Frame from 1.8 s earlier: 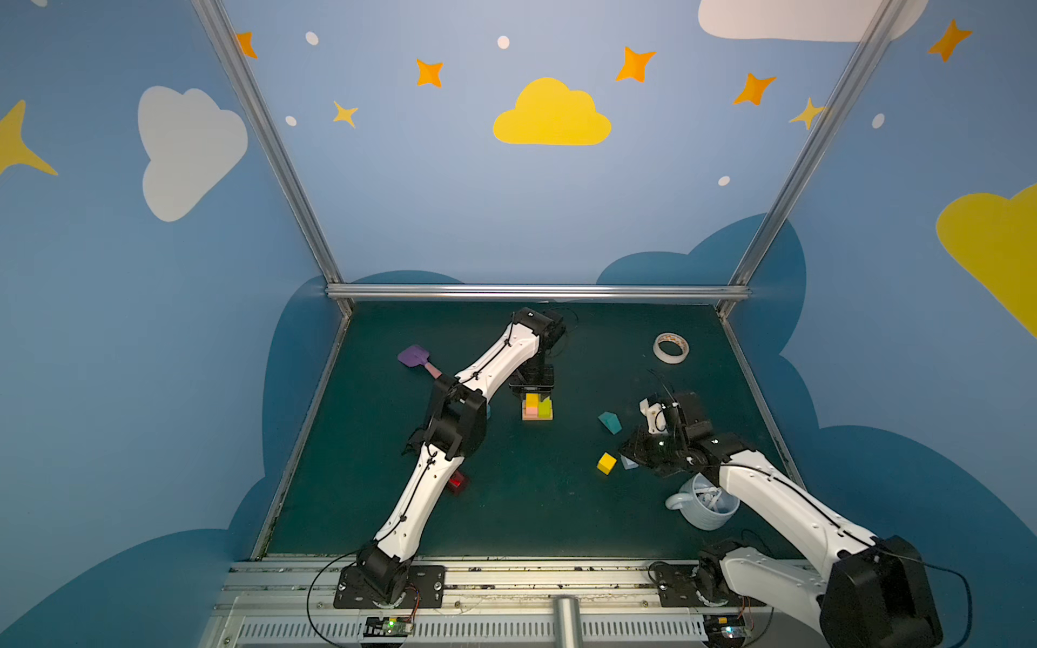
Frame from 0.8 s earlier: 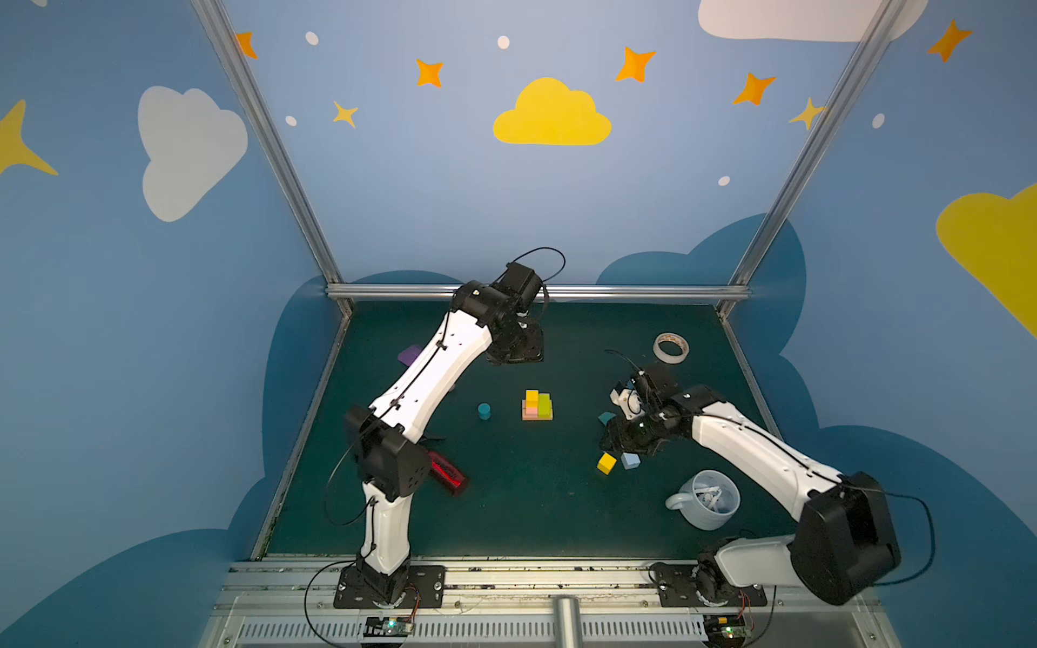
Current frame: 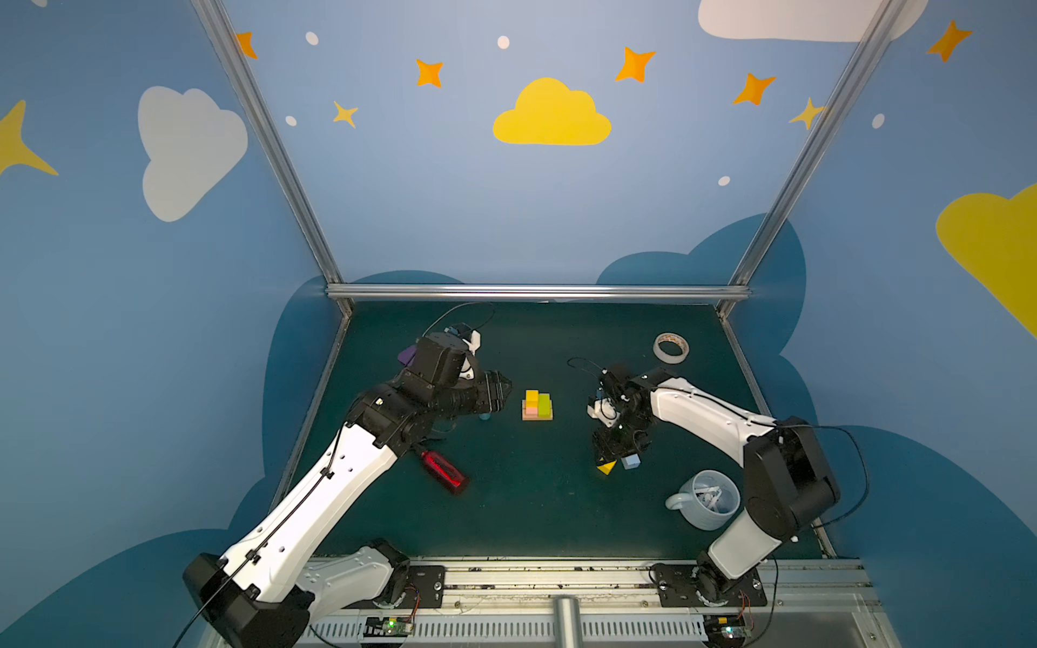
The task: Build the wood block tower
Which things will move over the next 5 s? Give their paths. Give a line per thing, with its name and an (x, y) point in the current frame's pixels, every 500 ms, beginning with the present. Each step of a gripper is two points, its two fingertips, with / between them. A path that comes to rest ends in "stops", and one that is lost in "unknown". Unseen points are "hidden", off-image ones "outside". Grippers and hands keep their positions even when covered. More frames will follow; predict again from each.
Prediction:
yellow cube: (606, 463) (606, 463) (606, 463) (605, 463) (602, 458) (583, 426) (565, 403) (556, 397) (550, 398) stops
left gripper: (504, 402)/(510, 384) (499, 405)/(506, 386) (493, 410)/(499, 389) (491, 411)/(497, 390) stops
right gripper: (614, 462)/(593, 455) (614, 465)/(596, 462) (614, 463)/(596, 463) (613, 462)/(595, 463) (610, 456)/(592, 458) (591, 422)/(575, 425) (573, 398)/(557, 401) (564, 392)/(547, 394) (558, 393)/(542, 395) stops

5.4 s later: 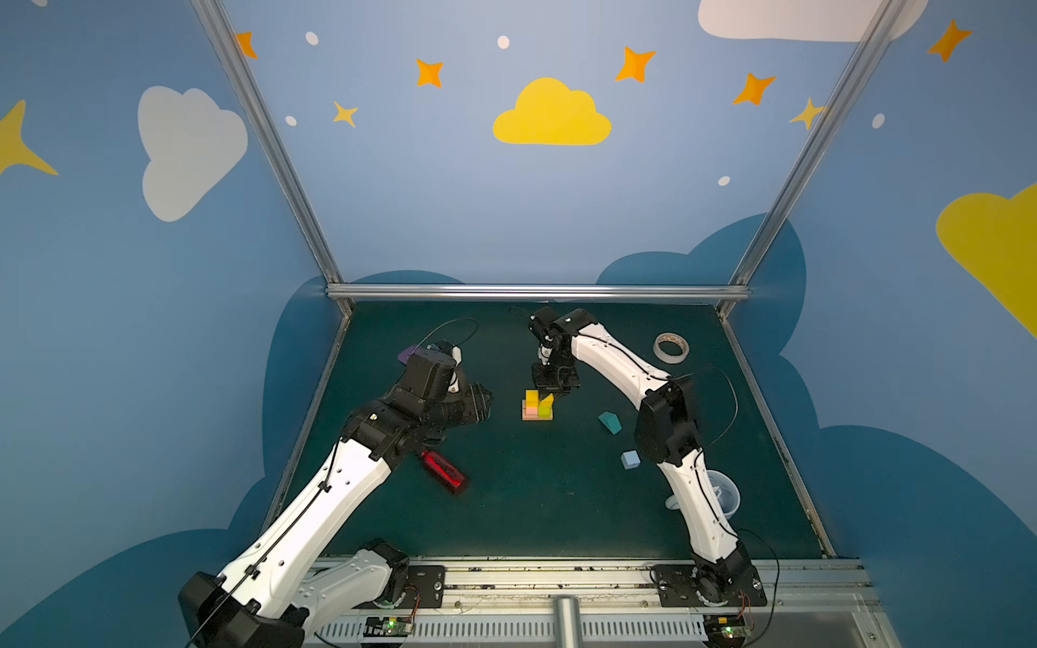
left gripper: (484, 415)/(491, 394) (484, 415)/(491, 394) (485, 414)/(491, 394) (488, 413)/(495, 394) (495, 404)/(502, 389) (508, 380)/(516, 377) (512, 386)/(519, 383) (517, 392)/(522, 388) stops
right gripper: (554, 395)/(540, 395) (557, 394)/(538, 394) (560, 393)/(537, 393) (563, 387)/(541, 386) (568, 388)/(551, 385) (576, 405)/(570, 398) (571, 401)/(566, 396) (566, 397)/(562, 394) stops

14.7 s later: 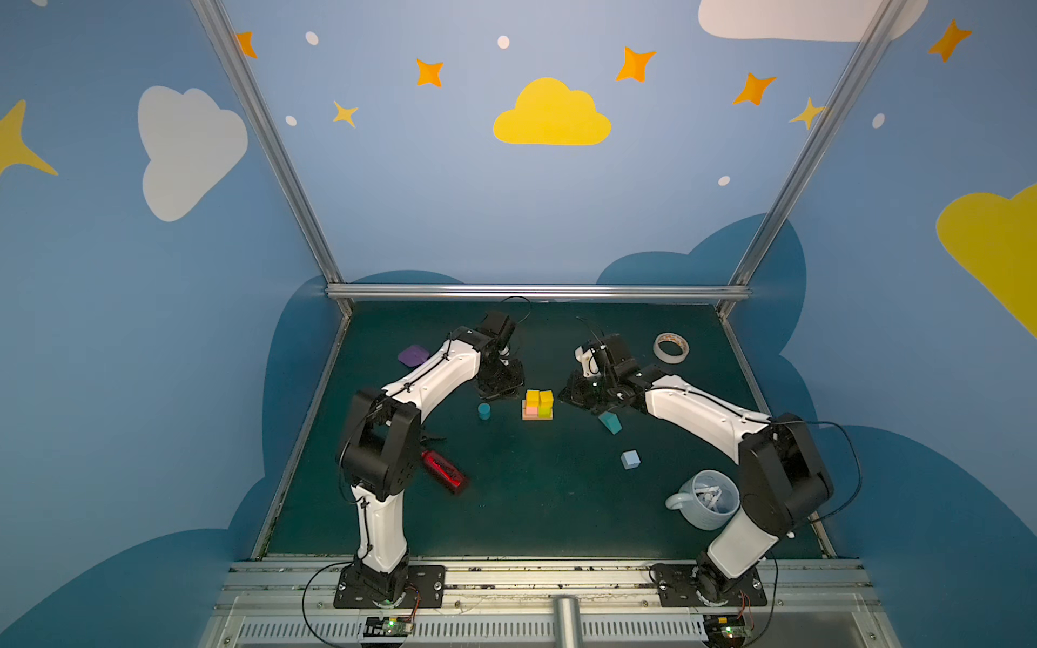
left gripper: (517, 395)/(522, 392) (517, 395)/(522, 392) (517, 395)/(522, 392) (517, 397)/(522, 393) (517, 397)/(522, 394) (518, 389)/(523, 386) (521, 391)/(526, 388) (523, 393)/(528, 390) (521, 394)/(526, 390) (508, 384)/(515, 381) (491, 403)/(504, 393)
right gripper: (561, 400)/(557, 395) (565, 401)/(561, 397) (563, 400)/(560, 396) (556, 400)/(554, 395) (554, 400)/(553, 395) (560, 399)/(557, 394) (560, 395)/(556, 390) (559, 394)/(556, 389) (560, 394)/(557, 389) (580, 391)/(576, 385) (615, 438)/(609, 428)

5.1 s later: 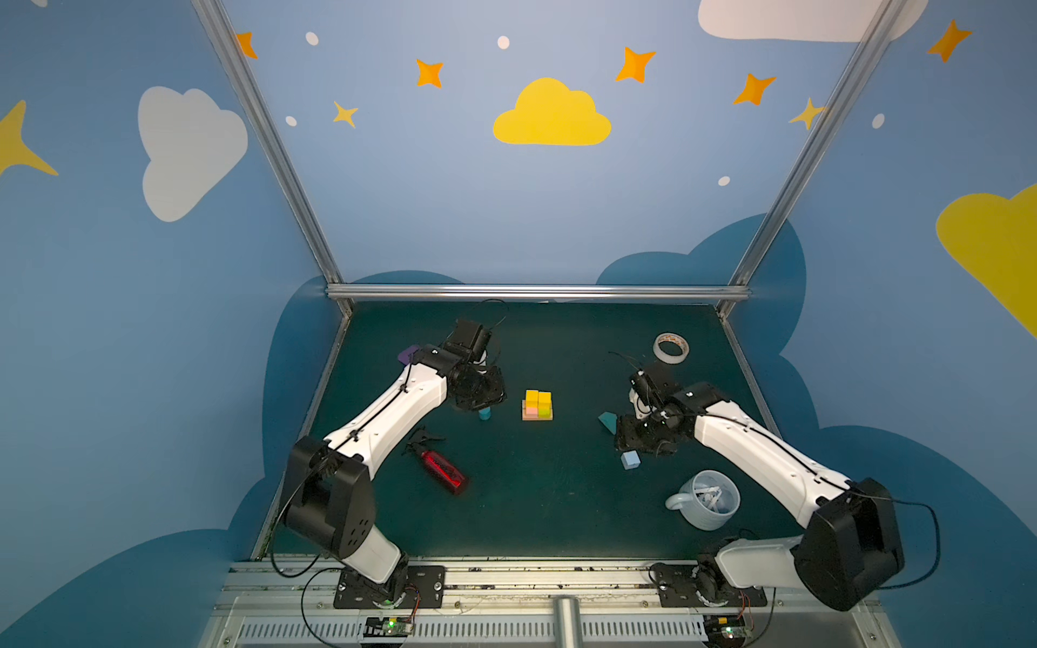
light blue cube: (630, 460) (630, 460) (630, 460) (629, 460) (627, 460) (621, 449) (587, 409) (554, 396) (542, 395) stops
right gripper: (622, 450)/(616, 439) (629, 470)/(619, 458) (638, 463)/(619, 460) (637, 461)/(619, 459) (635, 459)/(618, 458) (629, 447)/(612, 446) (595, 408)/(578, 407) (562, 393)/(546, 393) (550, 391)/(534, 391) stops

